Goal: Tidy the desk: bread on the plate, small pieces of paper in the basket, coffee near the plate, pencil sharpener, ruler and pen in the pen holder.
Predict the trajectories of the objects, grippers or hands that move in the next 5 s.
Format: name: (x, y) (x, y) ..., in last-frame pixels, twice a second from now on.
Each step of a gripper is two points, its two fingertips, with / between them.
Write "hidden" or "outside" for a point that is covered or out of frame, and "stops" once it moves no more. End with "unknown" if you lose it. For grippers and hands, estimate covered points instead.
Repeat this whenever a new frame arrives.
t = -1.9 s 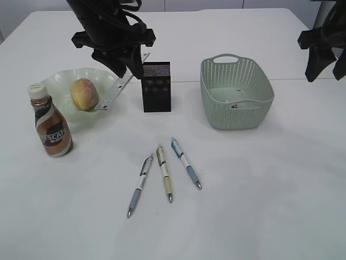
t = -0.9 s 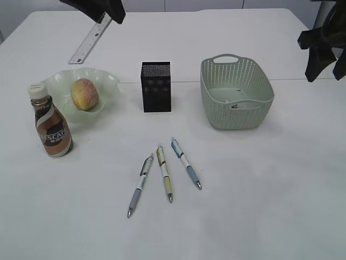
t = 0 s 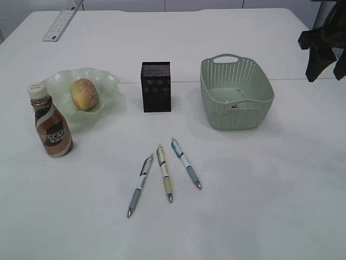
clear plastic ruler: (71, 9) (71, 9) hidden hidden (148, 0) (161, 1) (167, 16) (165, 29) (163, 41) (160, 50) (158, 62)
robot's left gripper: outside outside outside outside outside outside outside (166, 21)/(177, 22) (163, 31)/(173, 32) (161, 40)/(171, 42) (159, 46)/(169, 47)
robot's right gripper: (311, 77)/(335, 75) (311, 77)/(335, 75) (311, 77)/(335, 75) (311, 77)/(335, 75) (310, 75)/(333, 73) (306, 66)/(329, 64) (305, 62)/(328, 60) (305, 60)/(328, 58) stops

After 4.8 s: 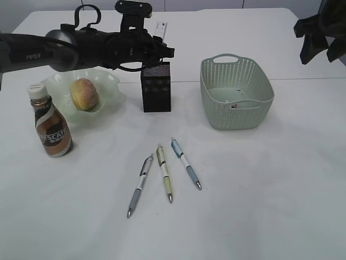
clear plastic ruler: (158, 55) (158, 70) (158, 77) stops
robot's left gripper: (159, 45)/(169, 47) (158, 47)/(170, 49) (156, 48)/(171, 51) (137, 31)/(154, 33) (87, 31)/(108, 35) (49, 7)/(75, 10) outside outside outside outside outside
robot's right gripper: (305, 59)/(328, 57) (305, 59)/(328, 57) (305, 59)/(328, 57) (309, 69)/(332, 67) (288, 57)/(310, 59) (241, 65)/(263, 66) (214, 74)/(237, 74) (191, 113)/(213, 110) (189, 133)/(210, 130) (182, 134)/(202, 130) (171, 132)/(190, 129)

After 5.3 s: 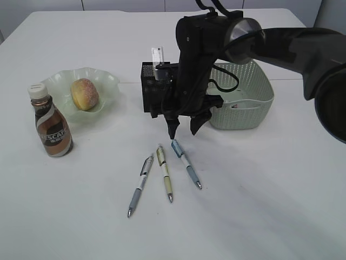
blue and white pen: (186, 164) (186, 164) (186, 164) (186, 164) (189, 163) (195, 161) (194, 162) (194, 162) (199, 153) (203, 145) (193, 112)
robot's right gripper: (172, 136)/(190, 132) (167, 142)/(185, 137) (174, 157)/(192, 151) (179, 167)/(197, 161) (184, 167)/(201, 160) (188, 165)/(196, 162) (191, 164)/(194, 163) (191, 164)/(194, 163) (189, 147)/(192, 146) (198, 146)/(201, 144) (195, 125)/(198, 124)

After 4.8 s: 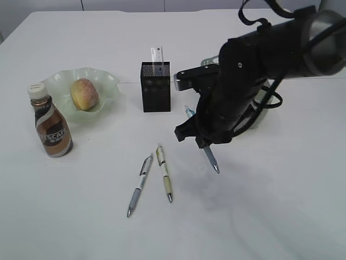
blue and white pen: (202, 139) (183, 82) (164, 31) (158, 32) (158, 35) (157, 44) (155, 66) (154, 80) stops
robot's right gripper: (200, 144)/(204, 143) (184, 92)/(187, 91) (160, 36)/(163, 35) (160, 35)/(163, 34) (155, 35)/(158, 34) (156, 45)/(158, 44) (154, 55)/(160, 53) (153, 52)/(165, 48) (165, 38)/(178, 35) (181, 42)/(197, 41) (192, 85)/(209, 84)

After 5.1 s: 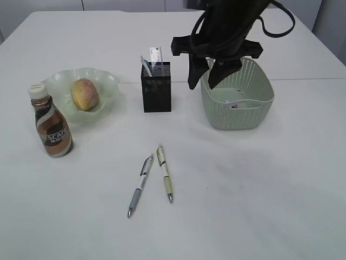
robot's right gripper: (191, 86)/(207, 85) (157, 123)/(174, 121) (158, 146)/(175, 144) (158, 162)/(175, 159) (160, 172)/(176, 168) (156, 164)/(172, 161) (156, 164)/(171, 161) (154, 171)/(170, 168) (156, 170)/(171, 167) (156, 176)/(172, 173) (165, 173)/(169, 173)

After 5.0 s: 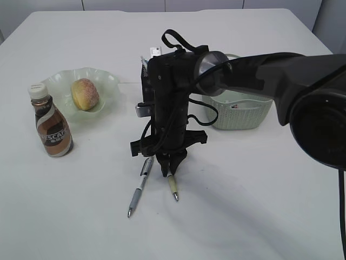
yellow and white pen: (169, 172) (170, 155) (179, 126) (190, 97) (179, 81) (170, 51) (176, 33) (164, 33) (162, 47) (162, 53) (163, 70)
robot's right gripper: (165, 173)/(169, 173) (167, 172)/(170, 171) (169, 121)/(172, 121) (195, 102)/(198, 101) (175, 90)/(178, 88) (170, 52)/(173, 50) (173, 36)/(176, 35) (162, 35)/(165, 34) (161, 49)/(164, 49) (160, 52)/(165, 51) (155, 58)/(166, 56)

